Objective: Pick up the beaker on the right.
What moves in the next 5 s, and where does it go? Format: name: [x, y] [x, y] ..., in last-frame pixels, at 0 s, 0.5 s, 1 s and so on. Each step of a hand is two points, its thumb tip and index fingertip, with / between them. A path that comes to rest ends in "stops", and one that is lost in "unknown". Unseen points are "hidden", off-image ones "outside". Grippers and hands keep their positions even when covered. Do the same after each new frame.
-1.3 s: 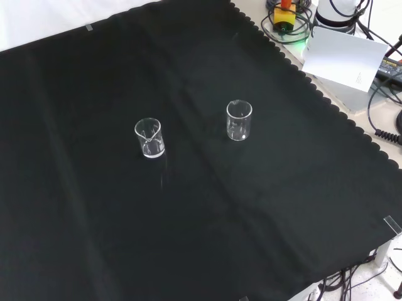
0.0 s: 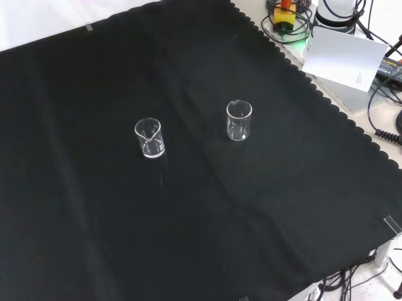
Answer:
white and black robot hand: outside outside [179, 41]/[140, 35] [169, 65]/[128, 60] [163, 85]/[120, 83] [163, 101]/[118, 102] [167, 113]/[119, 117] [168, 121]/[121, 125] [168, 126]/[122, 130] [168, 130]/[121, 133] [167, 134]/[122, 137]

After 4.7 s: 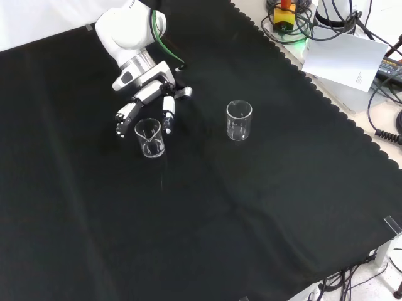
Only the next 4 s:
clear glass beaker: [150, 138] [150, 138] [150, 138] [150, 140] [149, 139] [149, 131] [152, 114] [155, 97] [157, 87]
white and black robot hand: [168, 132]/[121, 135] [167, 135]/[122, 139] [167, 139]/[126, 144] [168, 141]/[127, 145] [167, 142]/[129, 145] [166, 134]/[134, 137] [170, 118]/[136, 119] [174, 102]/[137, 101] [176, 92]/[138, 90]

